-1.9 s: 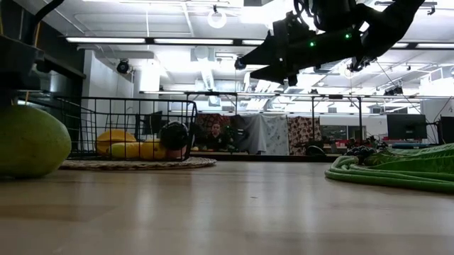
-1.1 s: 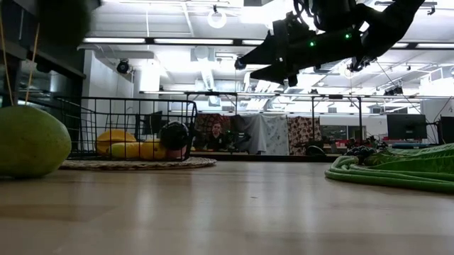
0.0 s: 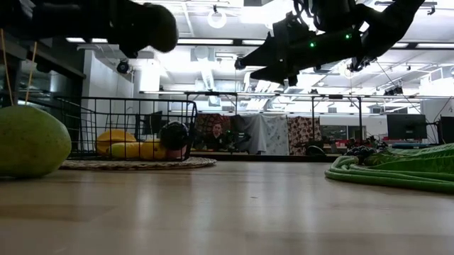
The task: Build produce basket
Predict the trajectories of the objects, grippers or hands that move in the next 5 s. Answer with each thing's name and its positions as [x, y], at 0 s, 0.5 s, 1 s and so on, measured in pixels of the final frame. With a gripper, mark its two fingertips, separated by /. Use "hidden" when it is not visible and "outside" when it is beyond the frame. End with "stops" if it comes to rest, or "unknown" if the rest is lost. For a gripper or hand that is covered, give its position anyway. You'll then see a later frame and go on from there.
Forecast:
dark green avocado: [159, 28] [146, 48] [132, 68] [119, 89] [118, 92] [117, 94] [113, 126] [108, 145] stops
robot's left gripper: [167, 32]/[160, 15] [167, 26]/[163, 9] [154, 57]/[164, 49] [119, 90]/[132, 90] [116, 95]/[130, 94] [118, 95]/[130, 94] [115, 94]/[131, 94] [149, 58]/[158, 45] [151, 28]/[142, 8] [151, 29]/[142, 8] [151, 34]/[136, 0]

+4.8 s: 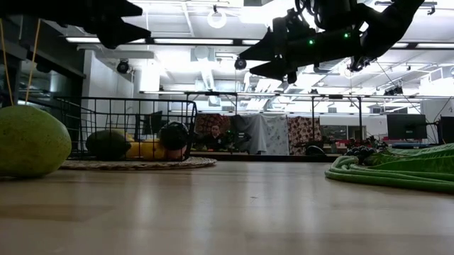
green mango: [26, 142] [25, 142] [25, 142] [18, 142] [33, 96] [99, 36] [136, 27] [136, 38] [137, 52] [135, 82] [135, 106]
robot's left gripper: [150, 33]/[142, 13] [118, 84]/[86, 52] [76, 132]/[11, 126] [54, 160]/outside [53, 144]/outside [145, 24]/[120, 5] [154, 47]/[148, 30] [154, 47]/[146, 28] [154, 56]/[152, 39] [130, 86]/[148, 83] [135, 115]/[152, 112]
robot's right gripper: [241, 57]/[249, 71] [241, 57]/[249, 72] [241, 60]/[250, 74] [241, 60]/[250, 74] [241, 60]/[250, 74] [241, 60]/[250, 74] [240, 56]/[246, 70] [241, 48]/[242, 64] stops

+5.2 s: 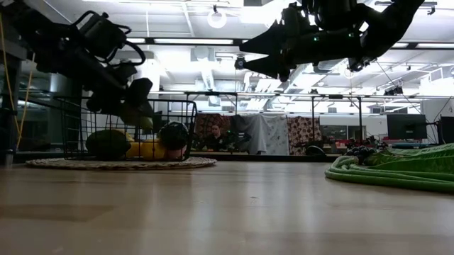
green mango: [135, 113] [137, 124] [138, 134] [139, 140] stops
robot's left gripper: [136, 117]/[153, 115] [139, 115]/[156, 113] [137, 116]/[156, 115] [143, 104]/[160, 98] [156, 70]/[163, 54] [149, 39]/[150, 17] [149, 42]/[150, 20] [149, 42]/[150, 20] [149, 44]/[149, 20] [149, 42]/[149, 19] [151, 39]/[148, 13]
robot's right gripper: [240, 49]/[243, 66] [241, 52]/[243, 68] [241, 52]/[243, 68] [240, 56]/[246, 71] [240, 57]/[247, 71] [252, 89]/[267, 96] [285, 137]/[305, 142] [306, 139]/[329, 138] [338, 144]/[363, 139] [361, 153]/[389, 146] [368, 158]/[387, 154]

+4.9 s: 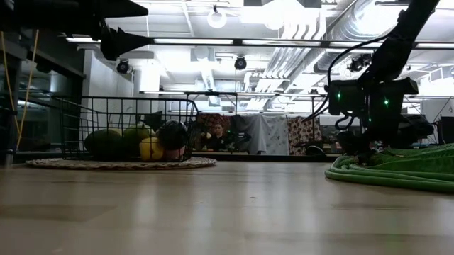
bunch of dark grapes: [362, 154] [353, 148] [334, 137] [271, 104] [246, 87] [240, 85] [225, 70] [194, 64] [181, 85] [182, 105] [182, 111]
robot's left gripper: [151, 39]/[148, 13] [151, 39]/[148, 14] [150, 41]/[149, 17] [150, 43]/[147, 21] [151, 42]/[144, 20] [150, 44]/[147, 24] stops
robot's right gripper: [367, 159]/[389, 154] [376, 153]/[377, 153] [331, 120]/[331, 120] [278, 81]/[278, 81] [260, 63]/[260, 63] [257, 61]/[257, 61] [246, 46]/[246, 46] [219, 38]/[219, 38] [193, 70]/[193, 70] [194, 79]/[195, 79] [191, 77]/[198, 81]

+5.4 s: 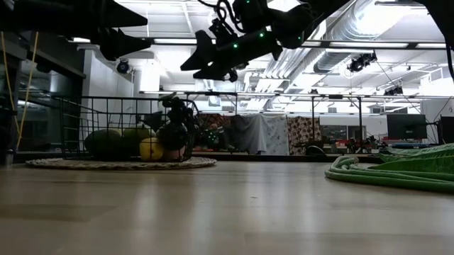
green lettuce leaf: [431, 161] [431, 161] [431, 161] [431, 161] [431, 161] [431, 161] [405, 136] [361, 92] [316, 49] [256, 52] [195, 55]
robot's left gripper: [150, 44]/[147, 23] [150, 47]/[147, 27] [150, 47]/[147, 27] [150, 46]/[147, 27] [150, 47]/[147, 28] [151, 43]/[147, 23] [151, 42]/[147, 23] [151, 39]/[148, 19] [152, 32]/[144, 7] [146, 7]/outside [144, 27]/outside
robot's right gripper: [181, 67]/[193, 75] [203, 76]/[213, 77] [264, 82]/[275, 87] [451, 68]/outside outside outside outside outside [364, 72]/[366, 73] [231, 91]/[232, 92] [188, 72]/[189, 72]

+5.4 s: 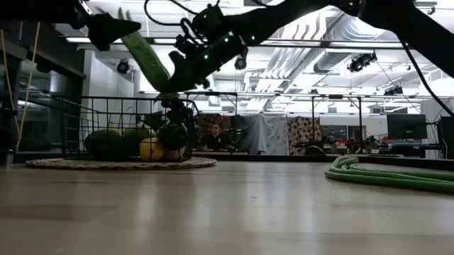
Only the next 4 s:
green lettuce leaf: [146, 58] [197, 33] [229, 14] [234, 4] [268, 0] hidden hidden [254, 16] [277, 20]
robot's left gripper: [140, 25]/outside [135, 27]/outside [135, 38]/[131, 13] [137, 34]/[132, 10] [138, 32]/[132, 8] [138, 33]/[132, 8] [138, 33]/[132, 8] [138, 28]/[132, 5] [138, 28]/[132, 5]
robot's right gripper: [164, 89]/[165, 89] [210, 77]/[211, 78] [237, 42]/[237, 44] [237, 34]/[237, 36] outside outside [242, 14]/[241, 17] [258, 56]/[260, 57] [285, 61]/[287, 61]

